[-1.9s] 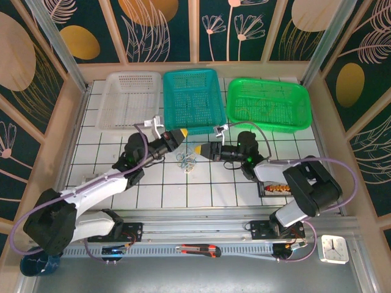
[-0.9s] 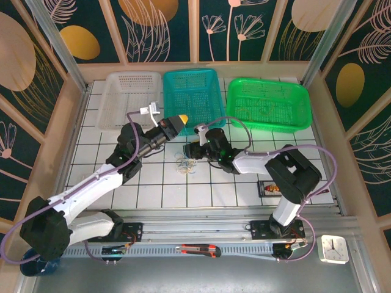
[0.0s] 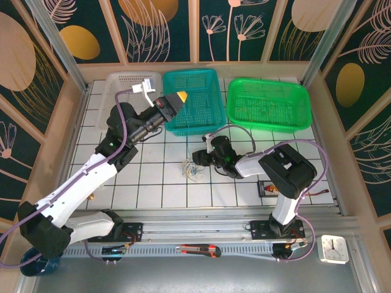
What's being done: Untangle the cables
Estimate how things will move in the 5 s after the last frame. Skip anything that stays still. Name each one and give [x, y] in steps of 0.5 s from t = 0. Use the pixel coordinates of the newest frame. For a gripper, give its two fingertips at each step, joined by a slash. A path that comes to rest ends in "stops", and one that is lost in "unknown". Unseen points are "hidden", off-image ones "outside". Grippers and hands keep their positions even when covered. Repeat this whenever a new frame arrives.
blue cable: [189, 145] [186, 132] [193, 126] [195, 120] [182, 110] [154, 97] [134, 89] [134, 94] [134, 99] [129, 79] [124, 80]
yellow cable: [192, 172] [186, 157] [194, 156] [196, 157] [197, 158] [197, 160] stops
blue cable: [194, 170] [183, 156] [193, 157] [195, 158] [195, 159] stops
white cable: [191, 170] [185, 155] [192, 153] [194, 154] [194, 155] stops
robot's left gripper: [185, 93]/[185, 93] [185, 77]/[185, 77] [188, 92]/[188, 92] [189, 92]/[189, 92] [183, 53]/[184, 53] [154, 44]/[154, 44] [118, 42]/[119, 42] [115, 58]/[115, 58] [109, 71]/[109, 71] [104, 34]/[104, 34] [97, 24]/[97, 24]
robot's right gripper: [194, 155]/[200, 153] [202, 150]/[210, 149] [194, 150]/[202, 145] [189, 150]/[197, 146] [196, 156]/[201, 154] [194, 155]/[202, 153] [195, 151]/[204, 147] [206, 147]/[216, 144] [208, 149]/[218, 147] stops

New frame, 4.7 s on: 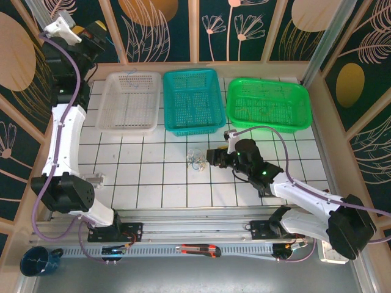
blue cable: [126, 71] [124, 87] [129, 108] [131, 116] stops
yellow cable: [199, 162] [199, 162] [199, 162] [199, 162] [199, 162] [199, 162] [199, 162] [199, 162] [197, 161] [193, 160] [192, 150]
robot's left gripper: [99, 23]/[99, 23] [99, 35]/[99, 35] [102, 73]/[119, 63] [113, 85]/[129, 77] [159, 135]/[173, 130] [167, 145]/[182, 141] [168, 144]/[182, 139] [168, 144]/[182, 139] [167, 143]/[182, 141] [171, 150]/[186, 152] [178, 153]/[192, 156]
robot's right gripper: [207, 151]/[218, 149] [208, 153]/[218, 151] [209, 153]/[219, 151] [207, 157]/[217, 155] [205, 159]/[215, 157] [203, 153]/[211, 152] [198, 151]/[205, 150] [199, 150]/[199, 150] [195, 144]/[195, 144] [193, 140]/[193, 140] [189, 134]/[189, 134]

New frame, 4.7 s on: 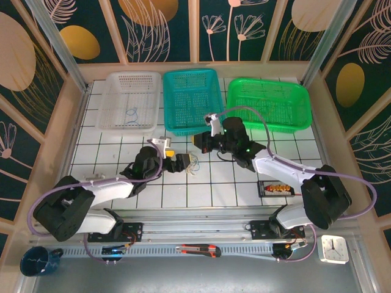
yellow cable: [192, 160] [192, 143] [192, 127] [202, 116] [228, 112] [254, 108] [264, 106] stops
blue cable: [193, 164] [191, 160] [189, 156] [188, 154] [189, 154] [189, 155] [189, 155] stops
robot's left gripper: [174, 152]/[189, 155] [180, 154]/[191, 156] [182, 158]/[189, 159] [180, 153]/[193, 155] [179, 146]/[193, 148] [178, 145]/[192, 147] [168, 139]/[184, 139] [163, 145]/[177, 140] [158, 123]/[172, 116] [161, 124]/[176, 118] [164, 137]/[180, 132]
robot's right gripper: [192, 138]/[192, 138] [188, 131]/[188, 131] [191, 116]/[191, 116] [234, 92]/[234, 92] [267, 89]/[267, 89] [272, 78]/[277, 83] [230, 97]/[236, 99] [199, 144]/[205, 143] [190, 159]/[196, 157] [190, 163]/[190, 163] [194, 163]/[198, 162]

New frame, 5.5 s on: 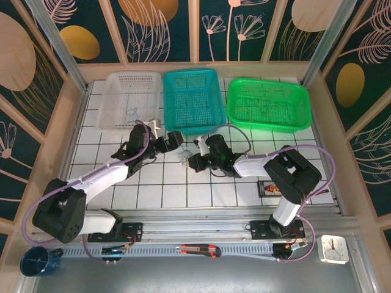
robot's left gripper: [166, 141]/[181, 136] [167, 144]/[182, 140] [167, 147]/[182, 143] [167, 150]/[181, 146] [167, 150]/[182, 146] [166, 156]/[180, 152] [171, 159]/[186, 156] [172, 159]/[186, 157] [171, 159]/[185, 156] [166, 158]/[180, 155] [172, 149]/[182, 147]
robot's right gripper: [188, 161]/[189, 161] [190, 168]/[190, 168] [189, 163]/[190, 163] [188, 155]/[190, 155] [187, 158]/[187, 158] [193, 159]/[193, 159] stops

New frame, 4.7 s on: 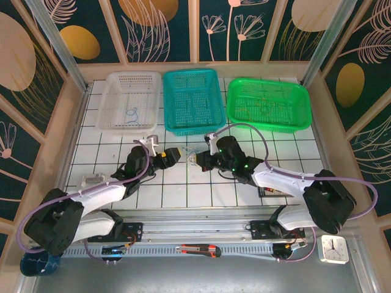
blue cable: [191, 154] [192, 157] [191, 159] [192, 160] [197, 161] stops
white cable: [192, 159] [192, 162] [191, 163] [192, 164] [197, 166] [196, 160] stops
robot's left gripper: [168, 154]/[179, 151] [175, 149]/[185, 147] [184, 148]/[189, 147] [186, 149]/[186, 149] [180, 147]/[180, 147] [180, 152]/[190, 150] [186, 147]/[192, 144] [190, 144]/[190, 144] [185, 135]/[185, 135] [181, 140]/[189, 137] [183, 152]/[192, 147]
robot's right gripper: [196, 157]/[196, 157] [194, 159]/[194, 159] [194, 160]/[194, 160] [194, 162]/[194, 161] [201, 162]/[201, 162] [200, 159]/[200, 159] [200, 158]/[200, 157] [200, 157]/[200, 157] [204, 165]/[204, 165] [202, 162]/[202, 162] [200, 160]/[200, 160]

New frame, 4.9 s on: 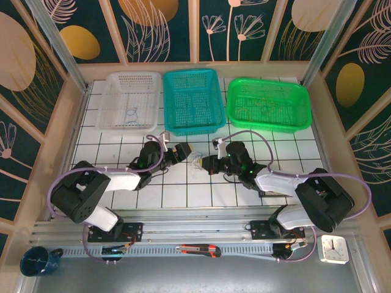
blue cable: [197, 158] [196, 157] [196, 157] [195, 158] [195, 160] [194, 158] [194, 157] [194, 156] [194, 154] [194, 152] [194, 150]
white cable: [197, 163] [195, 161] [194, 161] [194, 162] [195, 165] [193, 164] [193, 162] [194, 160] [194, 157] [195, 154] [195, 152]
robot's left gripper: [182, 152]/[191, 147] [185, 152]/[193, 147] [189, 149]/[192, 146] [190, 147]/[190, 147] [188, 140]/[188, 140] [188, 135]/[188, 135] [190, 133]/[190, 133] [192, 131]/[192, 131] [175, 140]/[187, 138] [177, 147]/[190, 148] [188, 143]/[195, 144]
robot's right gripper: [201, 161]/[201, 161] [199, 160]/[199, 160] [198, 160]/[198, 160] [198, 160]/[198, 160] [201, 166]/[201, 166] [199, 166]/[205, 165] [191, 147]/[199, 144] [190, 143]/[190, 143] [194, 138]/[194, 138] [193, 135]/[193, 135] [189, 134]/[190, 134]

